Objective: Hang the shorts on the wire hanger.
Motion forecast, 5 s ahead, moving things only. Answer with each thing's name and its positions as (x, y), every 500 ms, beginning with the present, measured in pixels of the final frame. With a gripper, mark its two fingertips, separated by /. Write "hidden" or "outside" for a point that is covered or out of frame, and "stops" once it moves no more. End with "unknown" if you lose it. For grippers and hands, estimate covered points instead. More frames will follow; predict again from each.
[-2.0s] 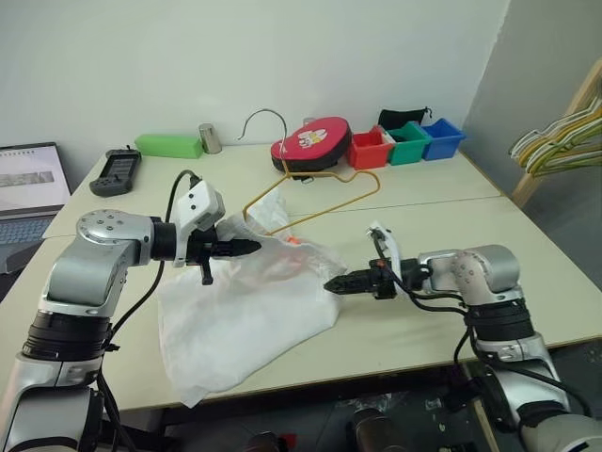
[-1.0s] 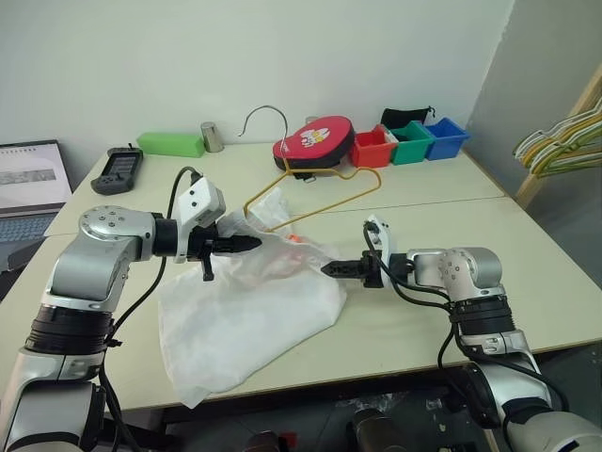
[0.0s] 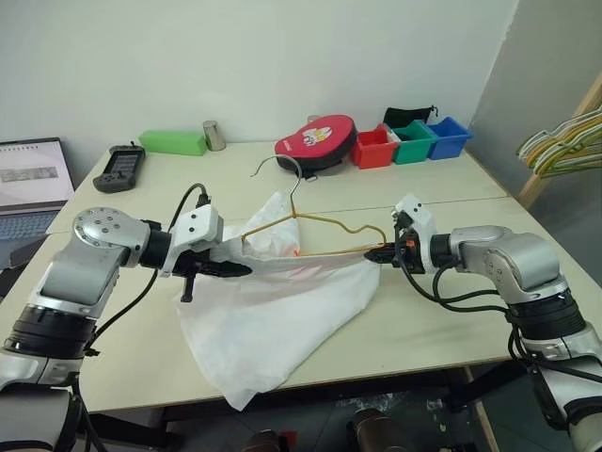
white shorts: (271, 298) (273, 300) (275, 302) (277, 305) (277, 307) (298, 298) (322, 288) (322, 292) stops
yellow wire hanger: (303, 228) (301, 230) (296, 224) (301, 231) (297, 249) (312, 241) (328, 230) (333, 233) (338, 236) stops
left gripper: (251, 268)/(252, 272) (248, 262)/(249, 266) (245, 254)/(246, 258) (247, 263)/(248, 267) (239, 269)/(240, 272) (257, 259)/(257, 263) (277, 248)/(278, 251) stops
right gripper: (364, 253)/(364, 256) (368, 259)/(368, 262) (372, 262)/(373, 265) (375, 263)/(375, 265) (374, 266)/(374, 268) (373, 250)/(373, 253) (371, 233)/(372, 238) (374, 241)/(372, 256) (377, 250)/(372, 275) (379, 254)/(373, 280) (383, 256)/(381, 266)

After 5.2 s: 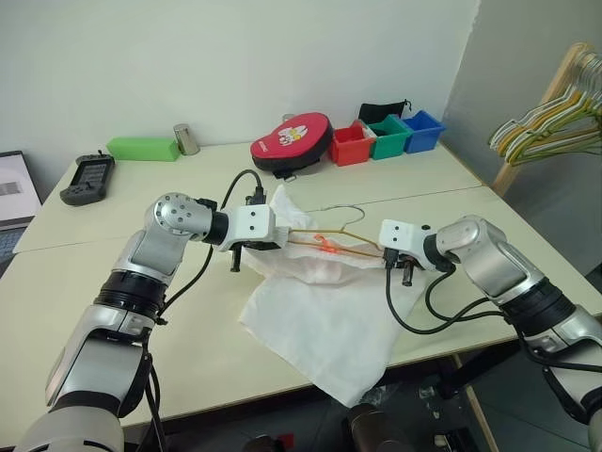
white shorts: (325, 294) (325, 294) (325, 295) (360, 288) (428, 279) (507, 271) (548, 271) (561, 273) (561, 275) (556, 274) (544, 267)
yellow wire hanger: (338, 237) (344, 230) (351, 221) (418, 218) (514, 222) hidden hidden hidden hidden hidden hidden
left gripper: (279, 244)/(280, 248) (276, 218)/(279, 239) (273, 186)/(277, 228) (320, 196)/(332, 237) (381, 205)/(398, 249) (435, 193)/(457, 241) (459, 180)/(483, 229) (463, 174)/(488, 224) (463, 170)/(488, 220) (464, 172)/(489, 221) (424, 177)/(451, 217)
right gripper: (384, 257)/(384, 261) (386, 260)/(386, 264) (389, 264)/(388, 268) (425, 285)/(425, 289) (494, 300)/(494, 305) outside outside outside outside outside outside

